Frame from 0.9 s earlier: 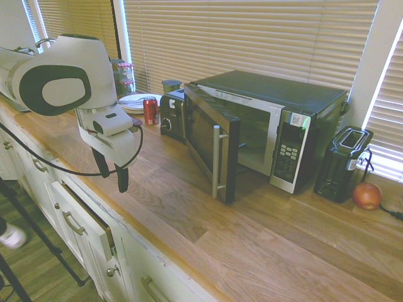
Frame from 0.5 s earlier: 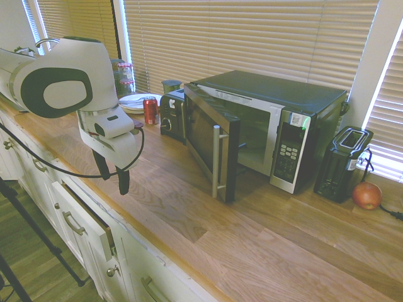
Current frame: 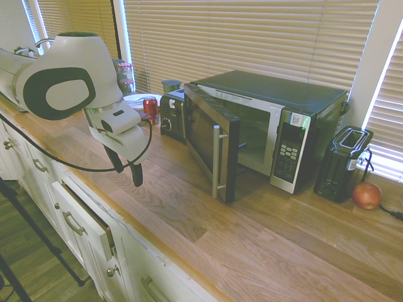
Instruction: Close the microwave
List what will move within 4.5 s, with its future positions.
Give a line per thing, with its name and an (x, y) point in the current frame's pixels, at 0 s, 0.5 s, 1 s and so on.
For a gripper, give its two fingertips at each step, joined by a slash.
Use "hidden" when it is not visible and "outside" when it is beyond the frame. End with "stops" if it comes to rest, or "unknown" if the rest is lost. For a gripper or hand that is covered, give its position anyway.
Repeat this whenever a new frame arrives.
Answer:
microwave door: (211, 141) (211, 141) (211, 141) (212, 141) (219, 139) (231, 131) stops
gripper: (139, 180)/(123, 168) (162, 168)/(145, 158) (182, 145)/(165, 138) (206, 129)/(188, 122) (225, 128)/(207, 121) (243, 109)/(224, 106) (252, 115)/(233, 110) (246, 114)/(227, 109) (235, 119)/(215, 114) (216, 140)/(198, 133)

